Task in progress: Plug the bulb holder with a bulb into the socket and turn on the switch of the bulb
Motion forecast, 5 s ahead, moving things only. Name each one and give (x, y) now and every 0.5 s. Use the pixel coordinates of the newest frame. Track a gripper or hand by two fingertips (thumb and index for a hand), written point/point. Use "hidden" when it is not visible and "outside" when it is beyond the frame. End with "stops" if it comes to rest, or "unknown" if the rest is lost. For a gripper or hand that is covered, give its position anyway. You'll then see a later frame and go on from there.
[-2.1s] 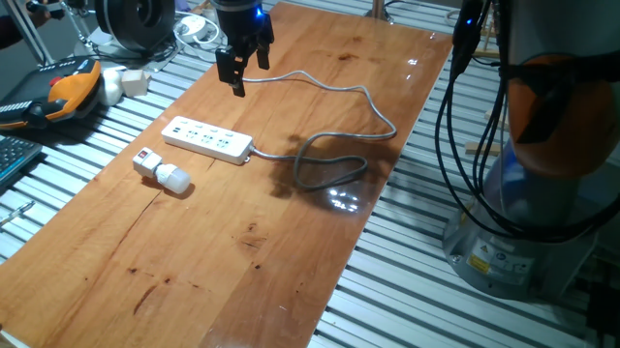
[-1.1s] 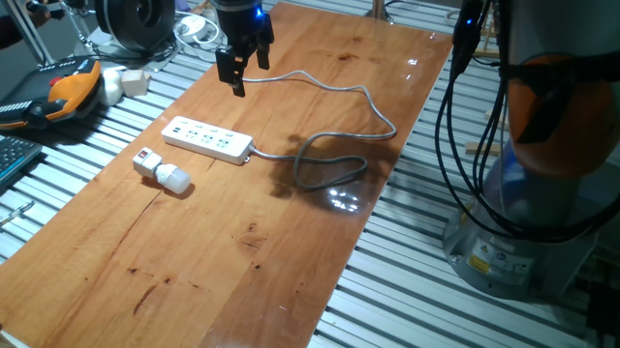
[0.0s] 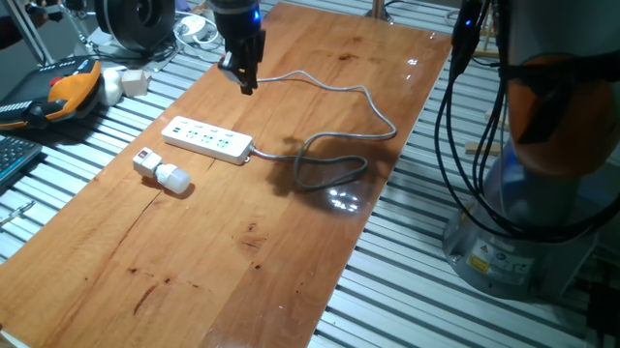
operator's hand: (46, 13)/(52, 6) (43, 16)/(49, 8) (41, 19)/(46, 11) (38, 22)/(43, 13) (36, 23)/(41, 14) (41, 21)/(46, 12) (49, 16)/(55, 8) (57, 12)/(62, 5) (59, 12)/(65, 5) (58, 14)/(63, 6) (51, 14)/(56, 7)
gripper: (246, 92)/(252, 86) (243, 105)/(243, 105) (234, 116)/(234, 116) (228, 125)/(228, 125) (219, 131)/(219, 131) (218, 130)/(218, 130) (218, 130)/(218, 130) (218, 130)/(218, 130) (218, 130)/(218, 130) (214, 135)/(214, 135) (194, 134)/(194, 134)

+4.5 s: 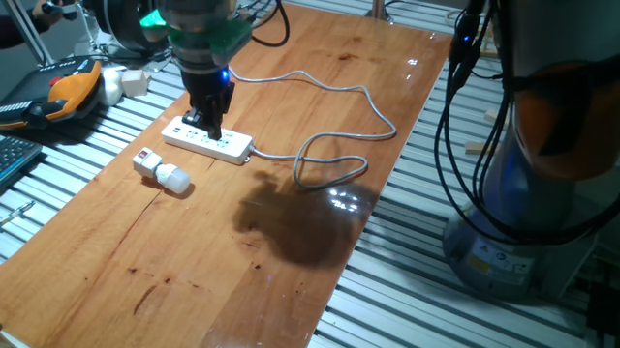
operator's hand: (58, 14)/(63, 6) (51, 14)/(56, 7) (44, 14)/(49, 7) (40, 15)/(45, 8) (40, 15)/(45, 8) (42, 14)/(47, 7) (47, 14)/(51, 6) (47, 13)/(52, 6) (43, 13)/(48, 6) stops
gripper: (214, 135)/(214, 135) (194, 134)/(194, 134) (175, 135)/(175, 135) (166, 136)/(166, 136) (159, 136)/(159, 136) (157, 136)/(157, 136) (157, 136)/(157, 136) (155, 137)/(155, 137) (149, 137)/(149, 137) (139, 137)/(139, 137) (137, 134)/(137, 134)

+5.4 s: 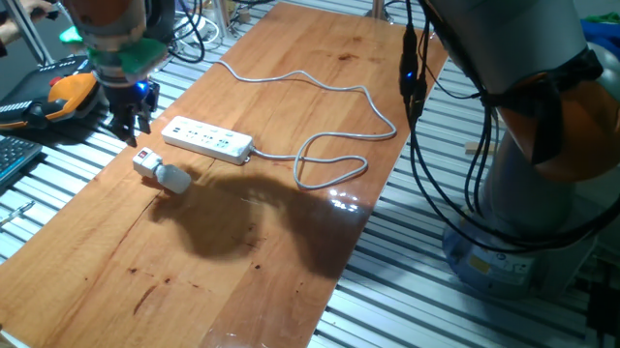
operator's hand: (45, 10)/(51, 4) (46, 12)/(53, 6) (46, 13)/(53, 8) (46, 15)/(53, 10) (46, 16)/(54, 12) (48, 18)/(56, 14) (49, 20)/(57, 16) (50, 21)/(59, 18) stops
gripper: (132, 140)/(143, 131) (128, 147)/(145, 133) (125, 150)/(147, 132) (125, 154)/(148, 134) (127, 157)/(149, 137) (128, 159)/(150, 139) (130, 162)/(152, 143) (132, 166)/(153, 146) (132, 169)/(153, 150) stops

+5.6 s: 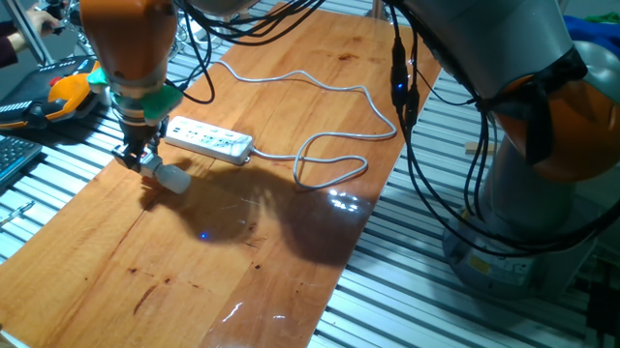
white bulb holder with bulb: (163, 171) (163, 171) (163, 169) (161, 158) (167, 149) (181, 143) (192, 139) (198, 138) (201, 138) (200, 137) (194, 136)
operator's hand: (52, 24)/(61, 22) (52, 24)/(61, 22) (52, 23)/(60, 21) (49, 17)/(57, 13) (50, 13)/(59, 7) (58, 12)/(67, 6) (63, 11)/(73, 5) (66, 11)/(77, 5) (69, 11)/(80, 5) (69, 11)/(79, 5) (57, 12)/(67, 6)
gripper: (134, 167)/(150, 153) (135, 167)/(149, 153) (136, 166)/(149, 154) (133, 156)/(147, 145) (137, 140)/(153, 129) (154, 131)/(172, 122) (172, 128)/(190, 121) (182, 127)/(201, 121) (187, 123)/(208, 120) stops

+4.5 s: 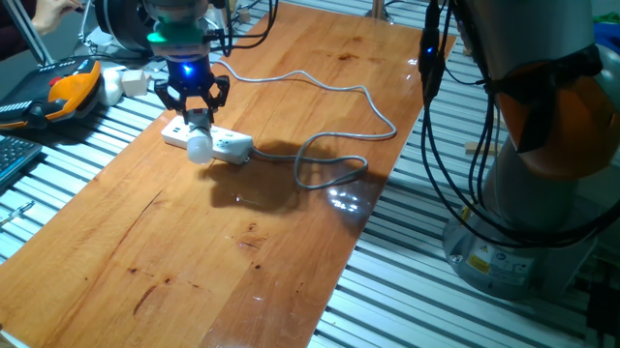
operator's hand: (69, 11)/(79, 5) (57, 12)/(67, 6) (49, 14)/(59, 8) (53, 15)/(63, 9) (57, 15)/(68, 9) (59, 15)/(70, 9) (61, 16)/(72, 10) stops
gripper: (188, 119)/(209, 119) (189, 119)/(209, 120) (189, 118)/(209, 121) (196, 115)/(215, 118) (205, 110)/(223, 115) (207, 110)/(224, 117) (209, 111)/(225, 118) (211, 113)/(227, 120) stops

